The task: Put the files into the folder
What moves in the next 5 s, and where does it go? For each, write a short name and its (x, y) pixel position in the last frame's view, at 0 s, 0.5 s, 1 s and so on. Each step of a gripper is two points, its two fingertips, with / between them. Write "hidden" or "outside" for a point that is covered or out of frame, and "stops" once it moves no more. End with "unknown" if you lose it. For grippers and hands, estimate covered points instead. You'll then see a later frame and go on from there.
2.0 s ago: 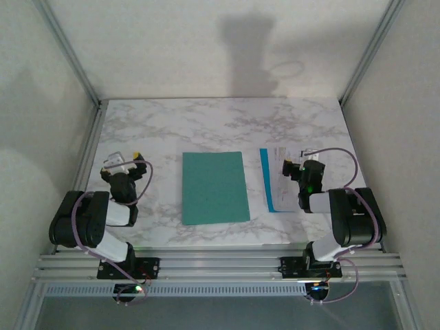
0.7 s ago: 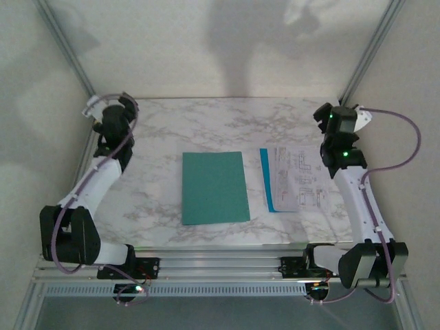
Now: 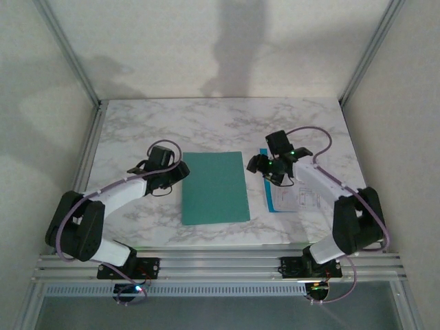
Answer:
green folder: (214, 188) (214, 188) (216, 183) (218, 177) stops
robot's left gripper: (173, 178)/(185, 171) (181, 185)/(189, 180) (185, 179)/(190, 176) (187, 169)/(194, 166) (186, 169)/(194, 165) (184, 174)/(194, 164) (196, 213)/(199, 196) (202, 210)/(204, 196) (202, 213)/(205, 198) (204, 207)/(206, 196) (206, 206)/(208, 196)
robot's right gripper: (251, 170)/(267, 178) (243, 176)/(257, 185) (238, 175)/(251, 184) stops

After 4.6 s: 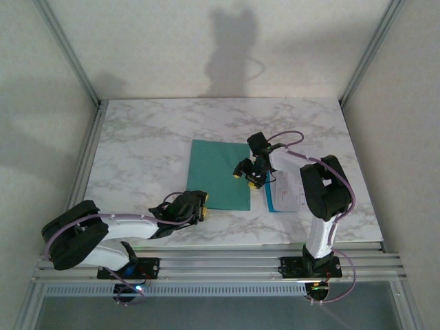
robot's left gripper: (205, 206)/(206, 196) (208, 206)/(209, 195) (216, 204)/(217, 196) (218, 197)/(218, 197) (217, 196)/(217, 196) (214, 202)/(216, 187) (231, 169)/(246, 164) (226, 179)/(242, 183) (230, 181)/(230, 181) (213, 172)/(213, 172) (192, 170)/(192, 170)
robot's right gripper: (237, 178)/(249, 185) (237, 178)/(248, 185) (236, 177)/(248, 185) (236, 176)/(248, 184) (238, 176)/(244, 181) (242, 176)/(242, 176) (239, 169)/(239, 169) (236, 167)/(236, 167) (232, 162)/(240, 170) (250, 153)/(257, 163) (227, 175)/(231, 179)

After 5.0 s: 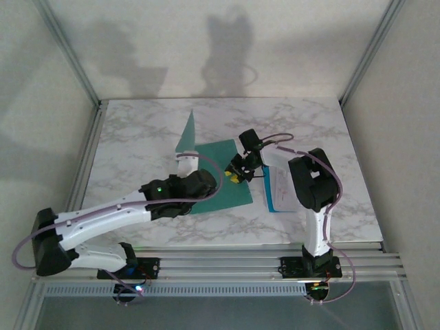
green folder: (214, 170) (204, 172) (194, 175) (189, 177) (190, 179) (192, 180) (196, 178) (202, 177) (207, 176) stops
robot's left gripper: (192, 171)/(192, 171) (127, 179)/(138, 170) (109, 190)/(115, 174) (128, 133)/(135, 120) (203, 160)/(209, 157) (226, 168)/(231, 167) (230, 169)/(235, 167) (235, 167)/(240, 166) (241, 165)/(248, 163) (198, 160)/(209, 155) (212, 170)/(222, 167)
robot's right gripper: (227, 175)/(231, 179) (229, 178)/(233, 182) (234, 184)/(237, 188) (235, 185)/(238, 189) (243, 164)/(251, 171) (297, 174)/(302, 182) (314, 186)/(318, 194) (312, 189)/(317, 197) (309, 188)/(314, 196) (307, 188)/(312, 196) (305, 188)/(310, 195)

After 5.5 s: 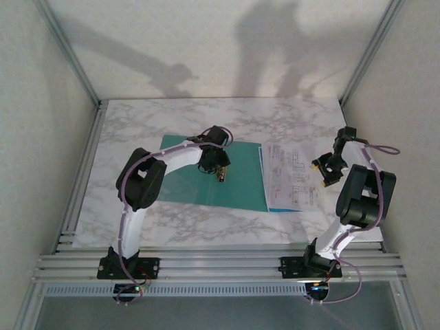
green folder: (213, 173) (221, 173) (234, 180) (225, 173) stops
white printed sheet: (294, 176) (294, 176) (291, 176) (278, 175) (275, 175) (275, 175) (275, 176) (275, 176) (275, 176) (274, 175) (268, 173)
white printed sheet: (289, 176) (289, 176) (287, 175) (272, 174) stops
blue folder: (289, 179) (289, 179) (288, 179) (275, 177) stops
robot's left gripper: (217, 168)/(226, 164) (224, 169)/(231, 164) (236, 176)/(242, 170) (226, 167)/(230, 160) (223, 167)/(230, 160) (250, 163)/(257, 159) (247, 174)/(255, 171) (250, 175)/(256, 173) (249, 176)/(253, 175) (252, 174)/(253, 174) (249, 171)/(249, 171)
robot's right gripper: (315, 171)/(322, 182) (312, 176)/(319, 188) (310, 176)/(316, 188) (296, 176)/(303, 187) (295, 173)/(302, 185) (291, 173)/(295, 181) (289, 179)/(293, 186) (289, 179)/(293, 186) (289, 179)/(293, 186) (289, 179)/(294, 187) (292, 164)/(301, 176)

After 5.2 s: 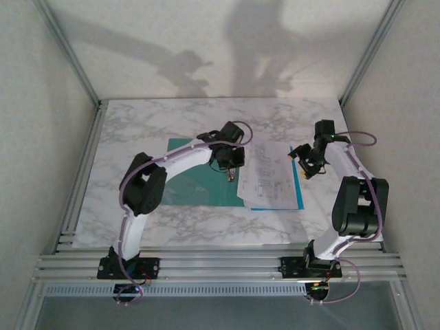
white printed sheet: (265, 172) (230, 164) (217, 166) (213, 168) (213, 168) (213, 168) (212, 169) (211, 170) (211, 169) (210, 168) (222, 157)
robot's left gripper: (240, 164)/(240, 164) (205, 161)/(205, 161) (193, 164)/(193, 164) (189, 165)/(189, 165) (189, 165)/(189, 165) (189, 165)/(189, 165) (189, 165)/(189, 165) (189, 165)/(189, 165) (190, 165)/(190, 165) (190, 166)/(190, 166) (166, 166)/(170, 163)
robot's right gripper: (292, 160)/(301, 172) (266, 158)/(276, 169) (241, 154)/(252, 163) (231, 154)/(242, 161) (229, 156)/(239, 164) (227, 157)/(238, 165) (226, 155)/(236, 163) (224, 160)/(232, 167) (223, 170)/(229, 174) (228, 175)/(228, 175) (233, 159)/(233, 159)

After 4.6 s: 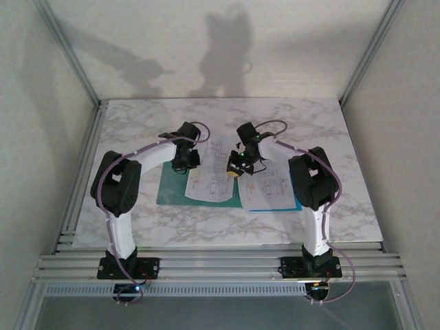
white printed sheet: (210, 168) (225, 154) (224, 144) (218, 146) (217, 155) (213, 164) (207, 167) (201, 169) (195, 170) (192, 169) (190, 168)
robot's left gripper: (190, 166)/(191, 165) (163, 171)/(166, 169) (161, 184)/(162, 184) (156, 187)/(157, 186) (152, 197)/(153, 196) stops
robot's right gripper: (229, 174)/(229, 174) (234, 156)/(234, 156) (232, 152)/(232, 152) (225, 154)/(225, 154) (224, 161)/(224, 161) (223, 168)/(223, 168) (219, 171)/(219, 171) (214, 172)/(214, 172) (208, 172)/(208, 172) (205, 175)/(205, 175) (203, 174)/(203, 174)

